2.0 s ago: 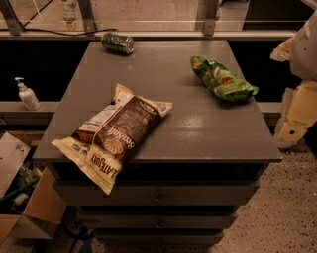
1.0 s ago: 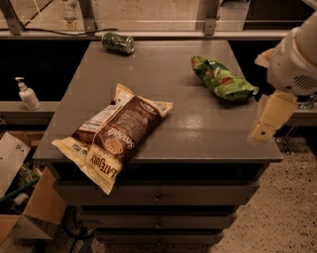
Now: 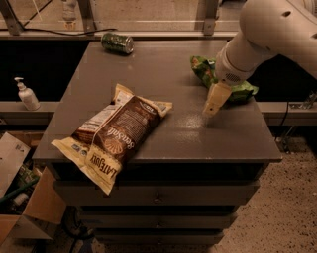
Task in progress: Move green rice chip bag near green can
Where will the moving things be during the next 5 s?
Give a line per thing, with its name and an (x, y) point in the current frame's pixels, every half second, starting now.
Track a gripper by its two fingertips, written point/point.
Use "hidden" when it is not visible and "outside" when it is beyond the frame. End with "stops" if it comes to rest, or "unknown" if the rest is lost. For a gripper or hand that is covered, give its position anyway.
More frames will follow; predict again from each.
green rice chip bag: (223, 80) (223, 80) (223, 80) (223, 80) (221, 78) (215, 62) (213, 56) (201, 48) (182, 38) (168, 42) (154, 45)
robot gripper: (208, 115)/(218, 59) (209, 115)/(219, 59) (211, 113)/(221, 62) (213, 107)/(221, 68) (214, 95)/(219, 78) (210, 73)/(215, 57) (209, 66)/(213, 50) (197, 57)/(201, 42) (180, 48)/(184, 35) (167, 53)/(171, 39) (155, 57)/(158, 43)

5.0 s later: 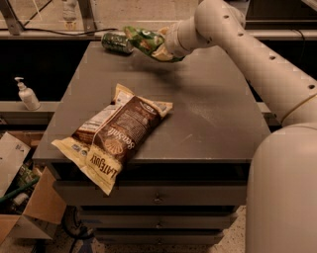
green rice chip bag: (154, 45) (155, 47) (155, 49) (156, 51) (156, 52) stops
robot gripper: (155, 57)/(158, 43) (155, 59)/(159, 45) (156, 61)/(159, 47) (157, 63)/(159, 49) (157, 66)/(159, 50) (156, 70)/(159, 46) (155, 75)/(163, 31) (155, 76)/(165, 25) stops

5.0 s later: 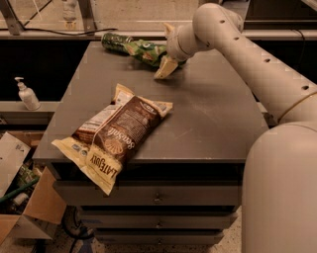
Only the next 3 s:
robot gripper: (156, 78)/(165, 24) (156, 78)/(165, 24) (156, 78)/(165, 24) (166, 67)/(182, 6) (165, 61)/(186, 0) (171, 59)/(189, 0) (186, 51)/(202, 0)

